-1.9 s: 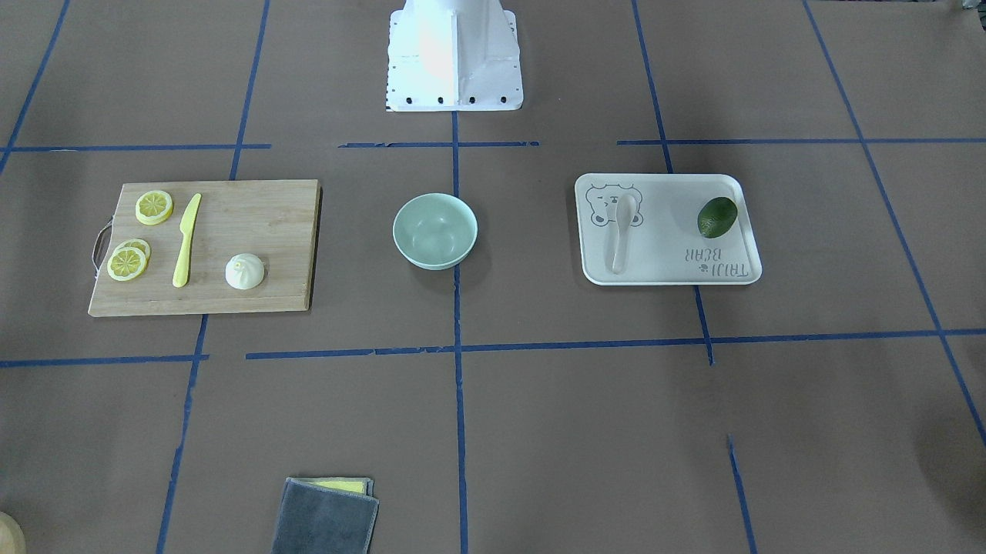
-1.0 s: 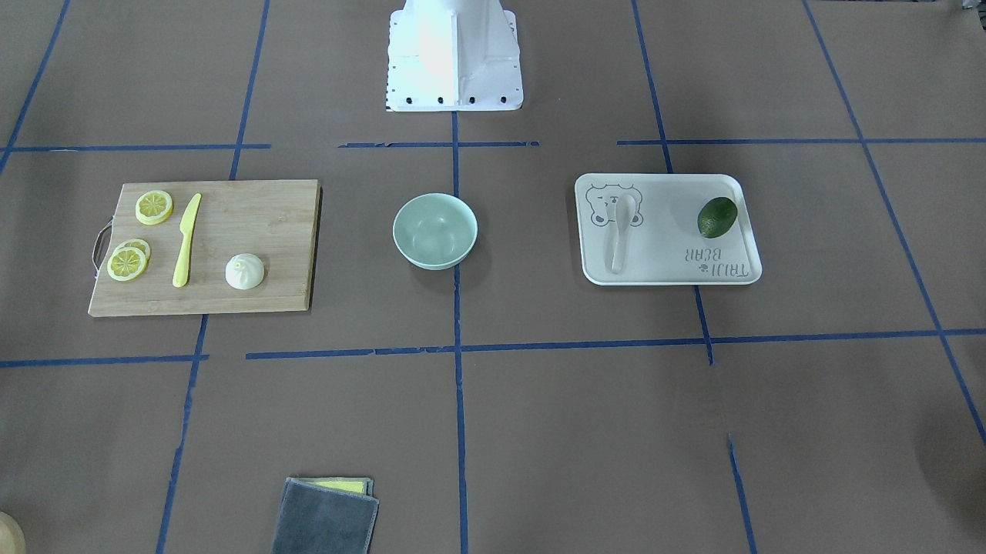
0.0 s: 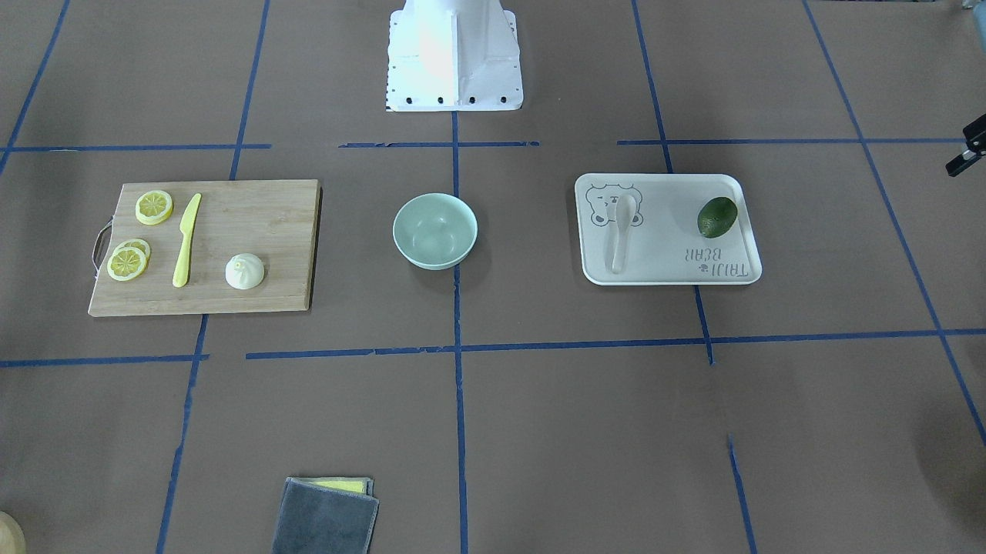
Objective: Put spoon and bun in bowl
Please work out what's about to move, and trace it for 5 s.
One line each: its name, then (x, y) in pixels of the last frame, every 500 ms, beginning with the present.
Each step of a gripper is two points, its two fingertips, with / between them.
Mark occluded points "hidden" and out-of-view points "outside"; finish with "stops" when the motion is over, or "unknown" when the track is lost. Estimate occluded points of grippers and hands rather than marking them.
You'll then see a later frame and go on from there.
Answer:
white spoon: (621, 231) (621, 231) (621, 231) (621, 231) (621, 231) (621, 231) (617, 229) (592, 223) (513, 233) (452, 241) (445, 244)
robot's left gripper: outside/(952, 173) (845, 220)/(796, 192) (740, 240)/(691, 220) (669, 253)/(618, 240) (654, 261)/(612, 251) (638, 254)/(603, 245) (622, 247)/(613, 245) (598, 233)/(589, 230) (507, 231)/(498, 228) (442, 251)/(432, 249) (443, 258)/(421, 251)

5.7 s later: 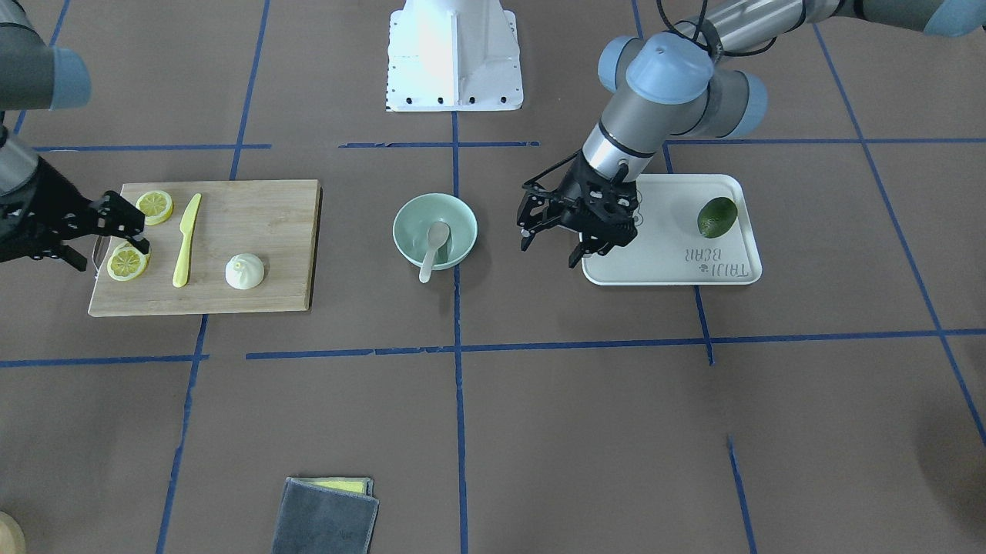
white bun: (245, 271) (245, 271) (245, 271) (250, 270) (260, 269) (363, 239) (421, 217) (430, 221) (427, 229) stops
robot's left gripper: (570, 264)/(526, 247) (617, 253)/(573, 236) (620, 254)/(574, 236) (620, 253)/(574, 236) (627, 249)/(580, 231) (656, 230)/(609, 212) (658, 229)/(611, 211) (672, 232)/(626, 215) (766, 245)/(717, 227) (950, 248)/(884, 221) outside/(974, 167)
robot's right gripper: (145, 250)/(86, 267) (262, 254)/(208, 262) (265, 262)/(214, 266) (254, 269)/(222, 271) (265, 265)/(249, 266) (371, 238)/(347, 238) (446, 207)/(417, 207) (435, 214)/(385, 212) (281, 229)/(225, 229) (84, 245)/(15, 255) outside

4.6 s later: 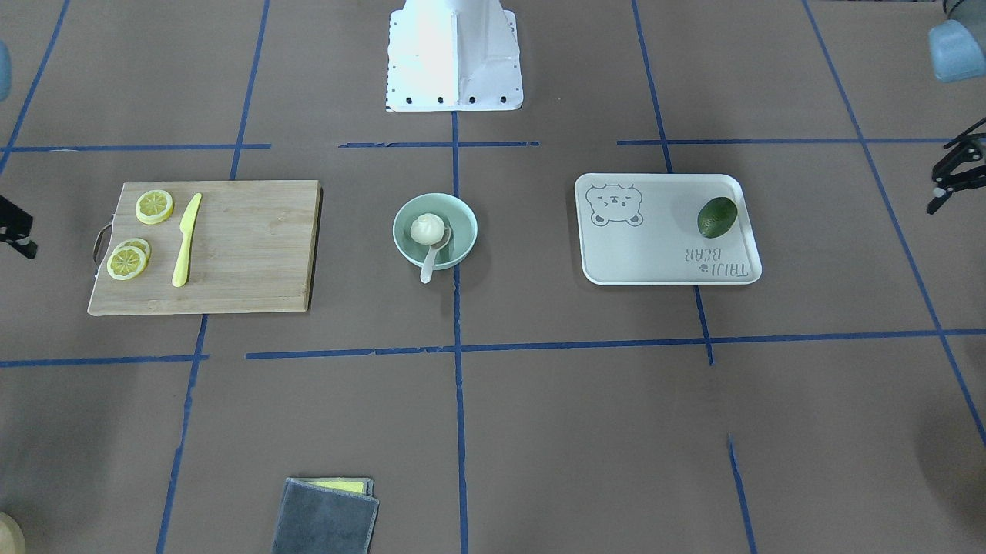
robot's left gripper: outside/(931, 211) outside/(975, 160) outside/(978, 155) outside/(982, 166) outside outside outside outside outside outside outside
robot's right gripper: (32, 254)/outside outside outside outside outside outside outside outside outside outside outside

